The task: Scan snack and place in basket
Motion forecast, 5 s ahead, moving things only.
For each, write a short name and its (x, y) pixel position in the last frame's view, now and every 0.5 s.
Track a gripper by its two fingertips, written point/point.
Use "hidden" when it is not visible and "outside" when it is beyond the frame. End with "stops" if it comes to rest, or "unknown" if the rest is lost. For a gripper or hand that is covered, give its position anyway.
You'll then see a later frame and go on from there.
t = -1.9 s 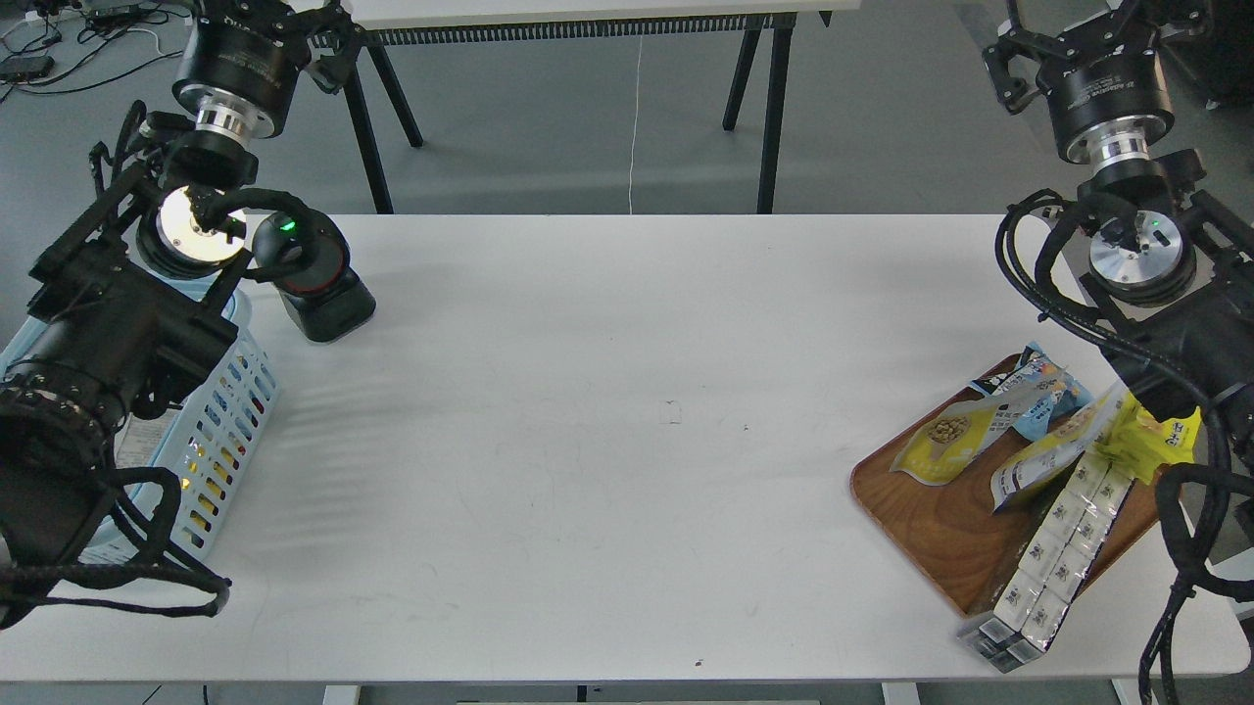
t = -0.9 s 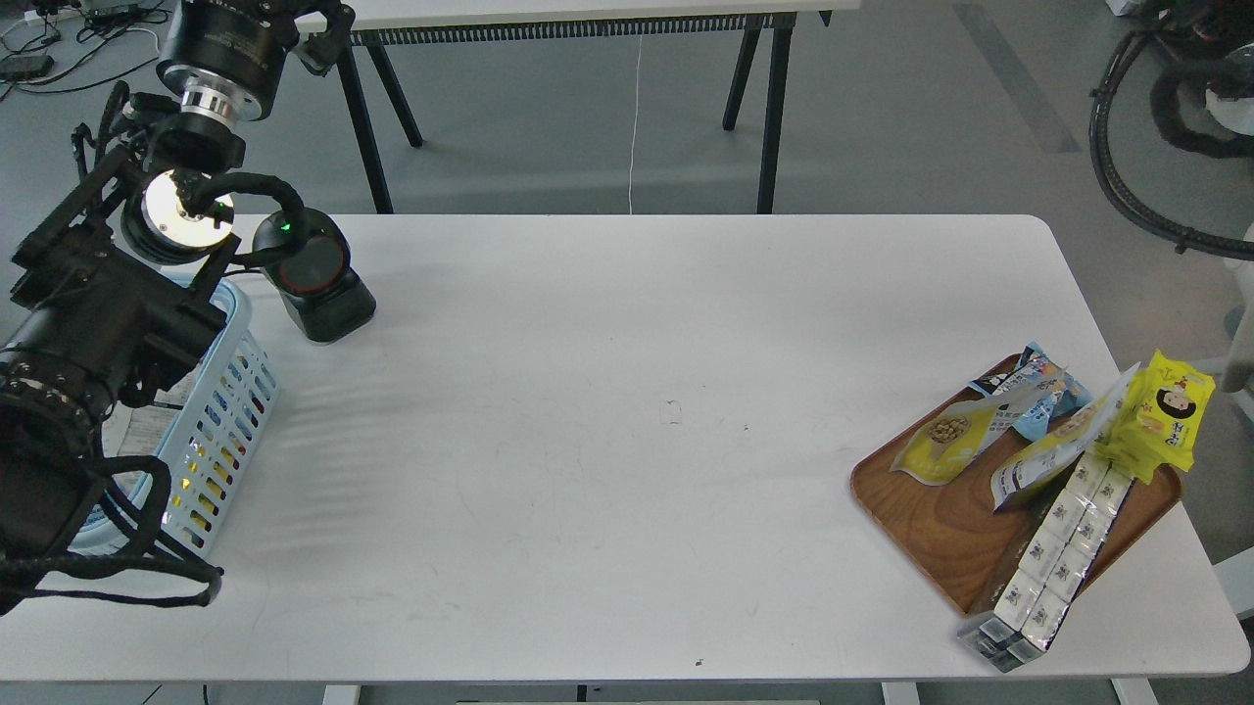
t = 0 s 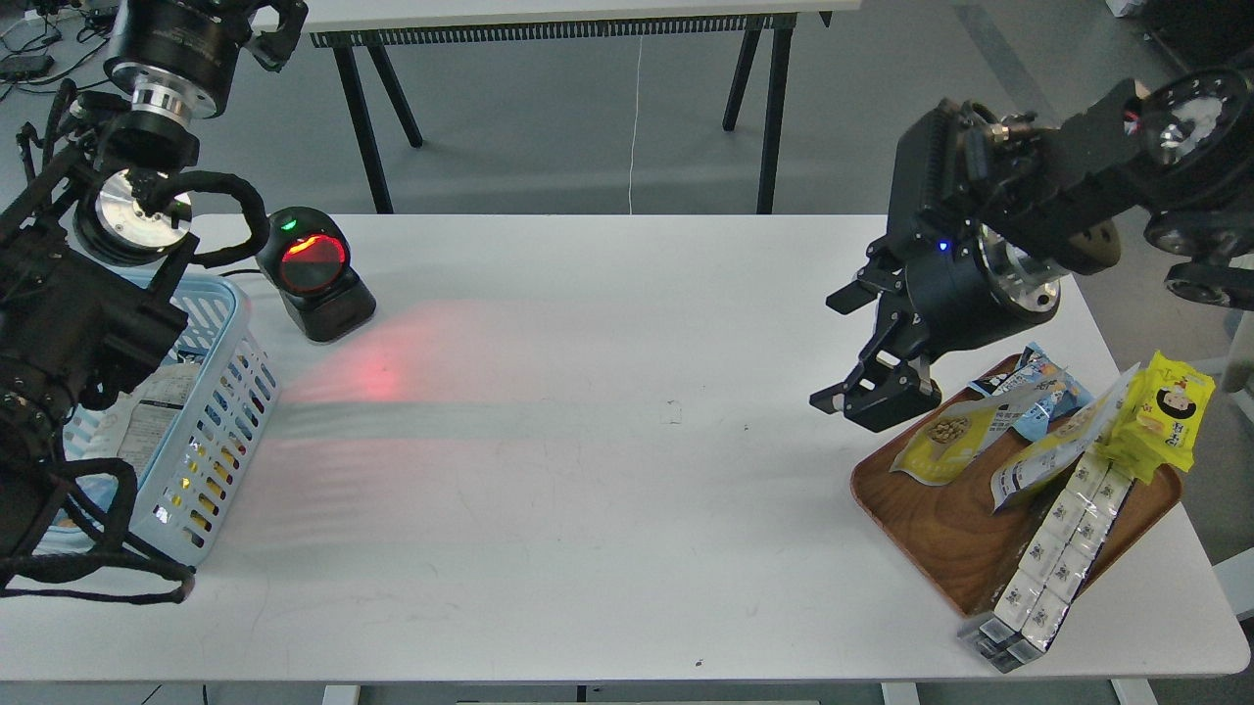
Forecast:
yellow and white snack pouch: (958, 433) (956, 434) (955, 434) (899, 412) (778, 378) (657, 344) (607, 373) (590, 401) (606, 409) stops
robot's right gripper: (805, 390)/(827, 303) (990, 440)/(991, 355) (999, 417)/(999, 400) (968, 389)/(968, 389) (833, 306)/(833, 306) (703, 316)/(703, 316) (638, 368)/(638, 368) (624, 386)/(624, 381) (640, 390)/(644, 321) (638, 220)/(685, 158) outside/(854, 28)

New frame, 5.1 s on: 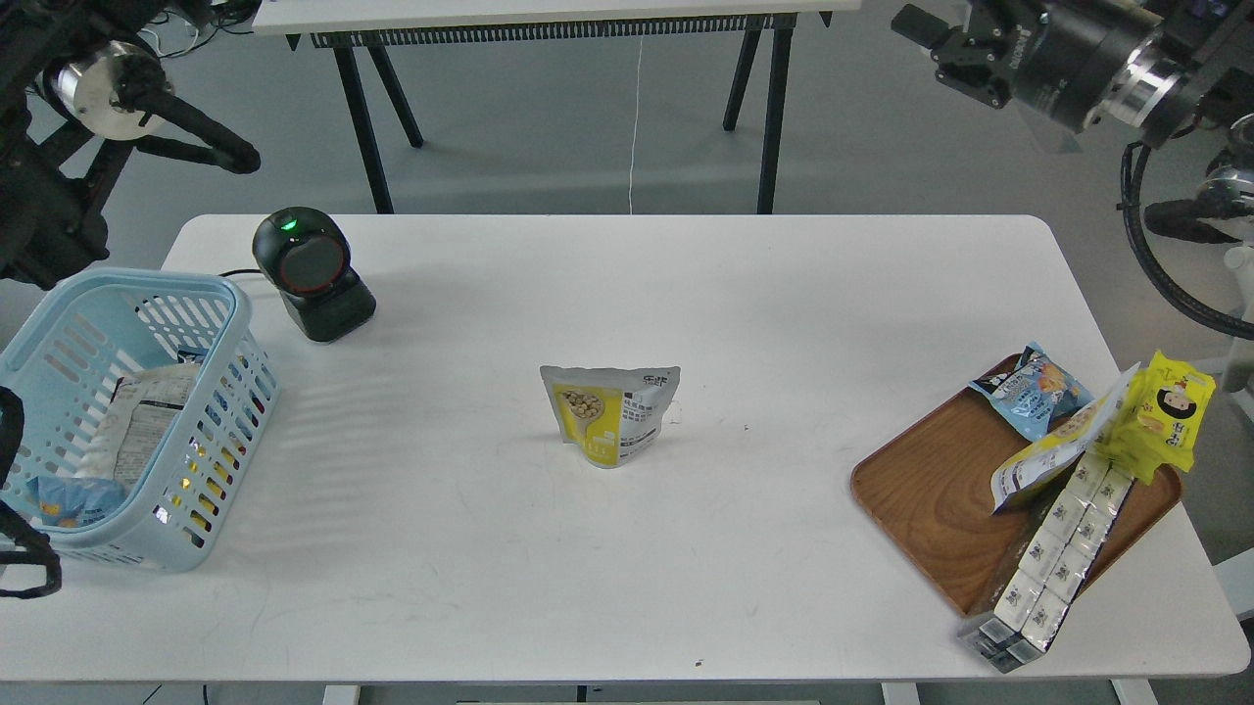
yellow and white snack pouch: (609, 411) (609, 411) (609, 411) (609, 411) (610, 411) (613, 409) (602, 395) (528, 361) (437, 306) (429, 301) (438, 308)
robot's left gripper: outside (673, 96)/(612, 85) (680, 349)/(647, 269) (635, 406)/(614, 338) (627, 405)/(612, 361) (625, 399)/(619, 384) (616, 381)/(616, 381) (514, 335)/(514, 335) (425, 290)/(425, 290) (416, 285)/(416, 285) (429, 294)/(429, 294)
robot's right gripper: outside/(906, 16) outside outside/(1000, 59) (1128, 9)/(1017, 70) (1125, 7)/(1014, 68) (1132, 8)/(1020, 70) outside/(1042, 59) outside/(1043, 55) outside/(1040, 43) outside/(1040, 39) outside/(1031, 25)

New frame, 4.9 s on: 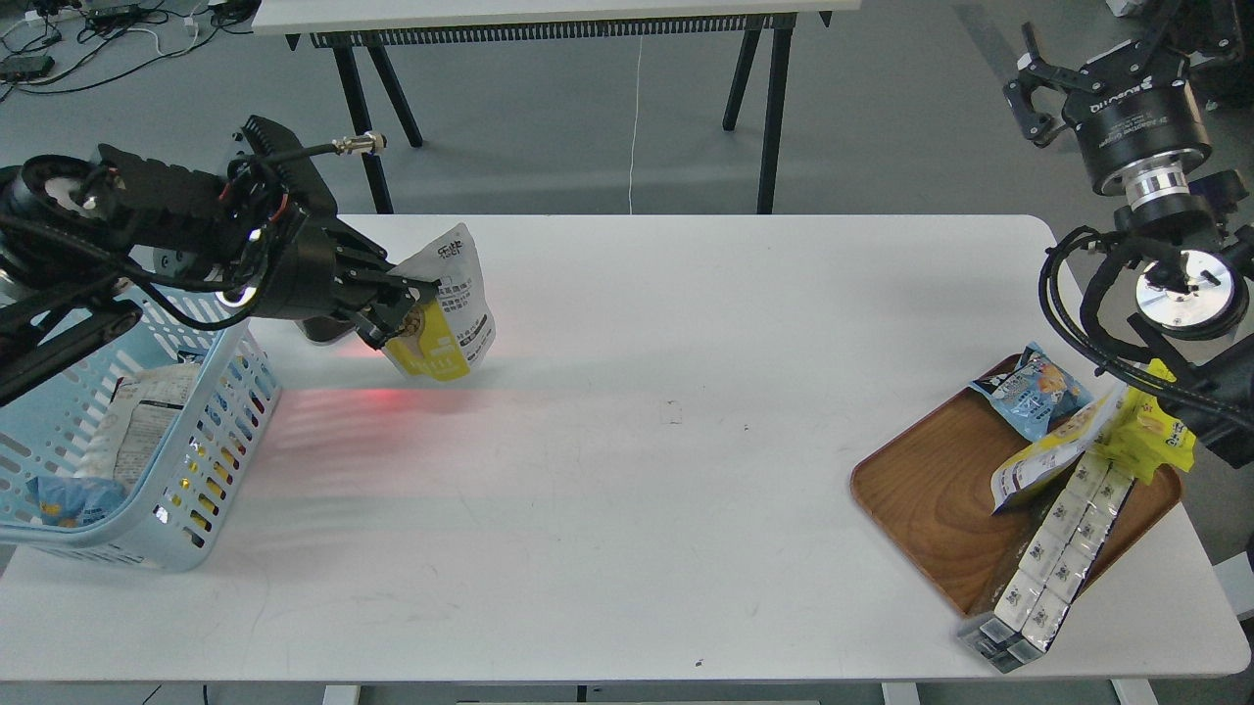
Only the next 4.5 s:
yellow and white snack pouch: (437, 307) (443, 313) (417, 254) (288, 223) (133, 249) (134, 287) (178, 334) (194, 351) stops
robot's left gripper: (428, 292)/(428, 292) (437, 299)/(437, 299) (428, 270)/(428, 270) (222, 173)/(222, 173) (84, 226)/(83, 226) (89, 262)/(87, 261) (114, 274)/(89, 258) outside/(110, 20) outside outside
robot's right gripper: outside/(1032, 26) outside/(1030, 24) outside/(1031, 26) outside/(1030, 23) outside/(1030, 26) outside/(1033, 22) outside/(1033, 22) outside/(1040, 5) outside outside

